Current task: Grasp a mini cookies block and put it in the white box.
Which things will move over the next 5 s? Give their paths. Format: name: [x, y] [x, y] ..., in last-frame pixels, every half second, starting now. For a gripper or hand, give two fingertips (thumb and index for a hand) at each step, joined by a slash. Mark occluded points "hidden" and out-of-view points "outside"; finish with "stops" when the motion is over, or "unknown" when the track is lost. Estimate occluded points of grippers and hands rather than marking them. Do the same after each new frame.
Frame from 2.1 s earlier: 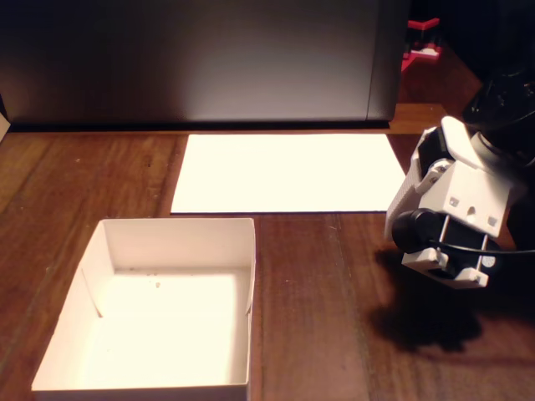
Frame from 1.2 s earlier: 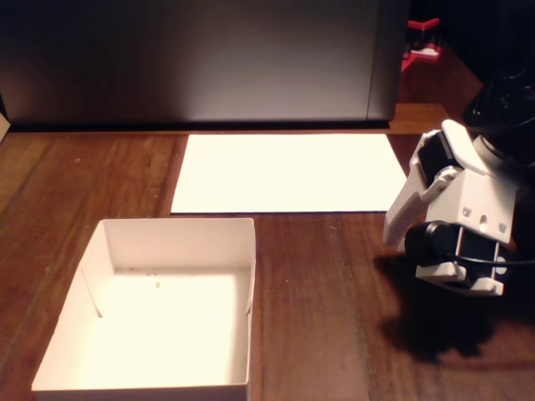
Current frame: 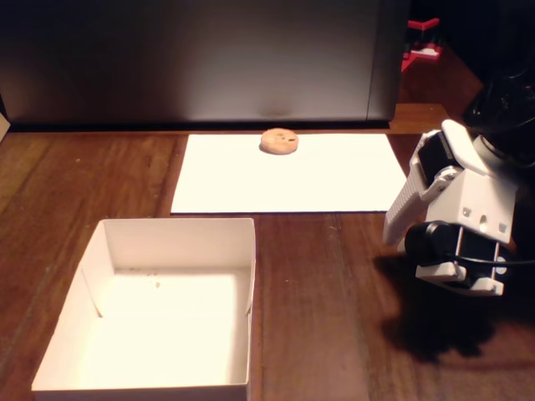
round mini cookie: [279, 141] [279, 141] [277, 148] [269, 175] stops
human hand: outside [360, 120]/[332, 110] [322, 127]/[290, 118] [456, 29]/[435, 13] outside outside outside outside outside outside outside
gripper: [409, 267]/[405, 265] [409, 267]/[405, 265] [409, 267]/[405, 265] [409, 267]/[405, 265] [409, 267]/[405, 265] [409, 267]/[405, 265] [409, 267]/[405, 265] [402, 263]/[398, 262] [328, 192]/[325, 188] [317, 88]/[315, 82] [328, 67]/[324, 62]

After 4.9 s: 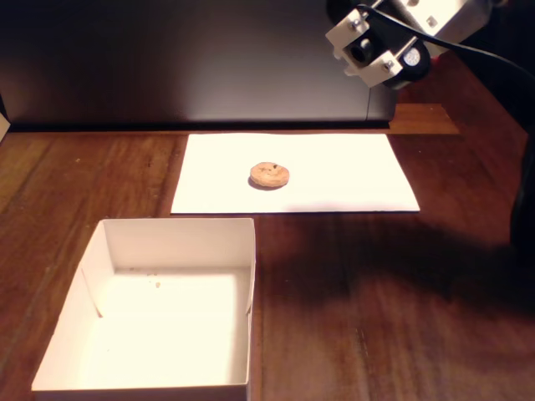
gripper: [326, 58]/[323, 53] [333, 99]/[329, 96] [320, 121]/[312, 117] [296, 147]/[284, 142] [274, 160]/[248, 149] [281, 167]/[241, 150] [290, 183]/[248, 169] [289, 189]/[248, 176] [290, 197]/[249, 186] stops

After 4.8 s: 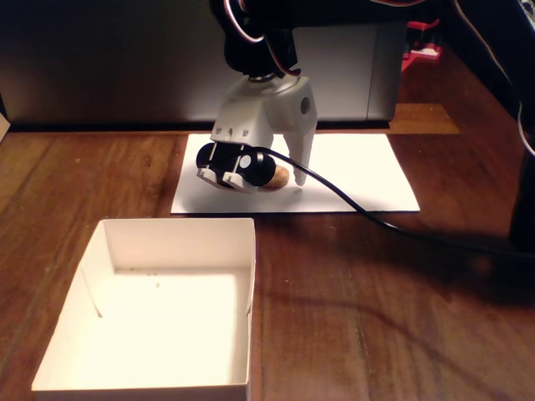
round mini cookie: [269, 175] [273, 176] [274, 176] [274, 176] [274, 176] [270, 176] [263, 174] [261, 174] [259, 173] [259, 173] [251, 144]
gripper: [289, 197]/[248, 186] [289, 196]/[254, 187] [289, 197]/[259, 188] [278, 196]/[249, 185] [276, 196]/[246, 185] [275, 195]/[237, 181] [272, 196]/[231, 181] [274, 198]/[244, 187] [274, 198]/[249, 189] [273, 197]/[249, 188] [257, 176]/[233, 165]

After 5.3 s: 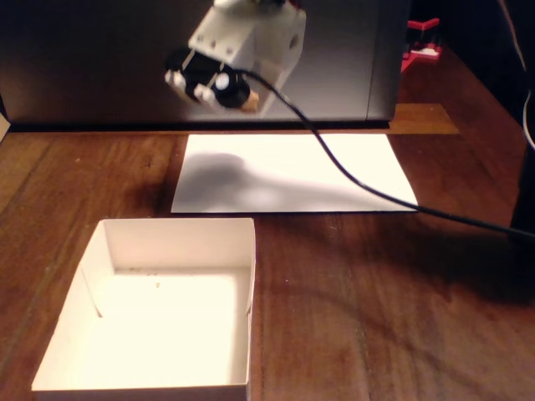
round mini cookie: [240, 99] [217, 36] [205, 33] [196, 71] hidden [148, 322] hidden hidden hidden [172, 313] [171, 312]
gripper: [241, 125]/[216, 109] [214, 56]/[184, 31] [204, 55]/[163, 26] [202, 119]/[146, 93] [181, 244]/[122, 232] [177, 350]/[110, 347] [157, 298]/[98, 285] [159, 278]/[106, 265] [159, 275]/[106, 262] [161, 278]/[72, 258] [162, 278]/[140, 274]

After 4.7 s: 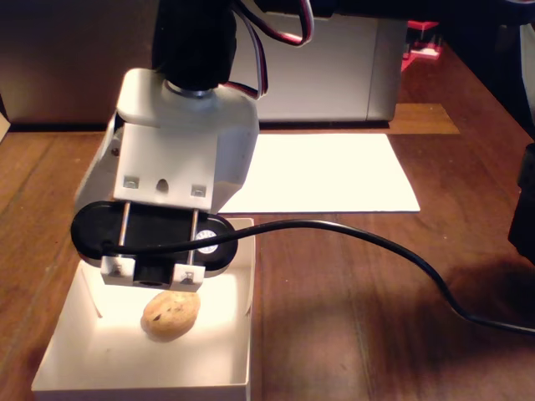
gripper: [161, 278]/[77, 260] [163, 276]/[161, 276] [193, 273]/[192, 273] [225, 213]/[224, 213] [247, 166]/[246, 166] [325, 150]/[324, 150] [389, 184]/[388, 183] [415, 223]/[414, 222] [407, 244]/[407, 244] [405, 256]/[405, 255] [406, 257]/[405, 257]

